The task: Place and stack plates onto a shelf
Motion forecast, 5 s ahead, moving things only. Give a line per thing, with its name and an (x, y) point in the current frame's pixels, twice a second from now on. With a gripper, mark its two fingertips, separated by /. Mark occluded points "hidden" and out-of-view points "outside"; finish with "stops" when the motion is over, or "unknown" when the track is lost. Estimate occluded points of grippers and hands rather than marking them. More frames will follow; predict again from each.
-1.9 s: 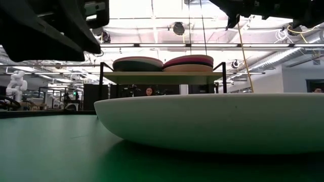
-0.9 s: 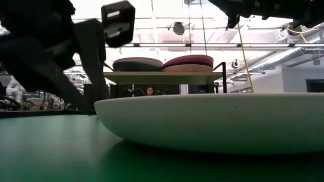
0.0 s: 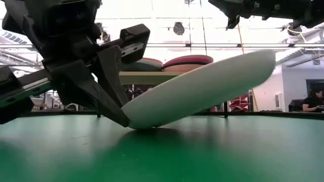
pale green plate: (199, 91) (162, 51) (157, 35) (153, 38) (146, 44) (140, 50) (138, 56) (138, 60) stops
robot's left gripper: (124, 121)/(124, 121) (125, 66)/(124, 66) (136, 47)/(136, 47) (138, 48)/(138, 48) (135, 46)/(135, 46) (129, 53)/(129, 53) (128, 57)/(128, 58) (129, 61)/(129, 61) (131, 59)/(130, 60) (135, 56)/(134, 57) (135, 55)/(135, 56)

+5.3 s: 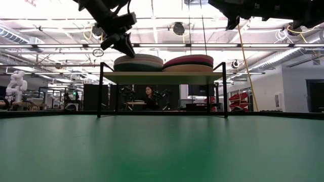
robot's left gripper: (135, 56)/(134, 57) (136, 54)/(135, 57) (124, 27)/(122, 26) (103, 13)/(101, 11) (97, 24)/(94, 20) outside outside (68, 0)/outside (67, 4)/outside (64, 10)/(58, 4) (71, 24)/(65, 19)
robot's right gripper: outside/(208, 0) outside/(208, 0) outside/(208, 0) outside/(208, 0) outside/(208, 0) outside (239, 7)/(237, 10) (239, 37)/(239, 38) (242, 22)/(242, 22) (255, 17)/(255, 17) (260, 14)/(260, 14)

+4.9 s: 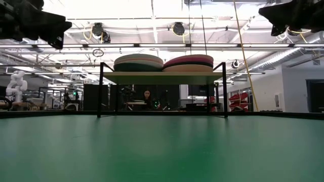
robot's left gripper: (71, 24)/(65, 20) (74, 31)/(68, 26) (74, 38)/(69, 34) (75, 39)/(75, 39) stops
robot's right gripper: (260, 11)/(260, 11) (258, 21)/(258, 21) (258, 21)/(258, 21) (258, 18)/(258, 18) (256, 21)/(256, 21) stops

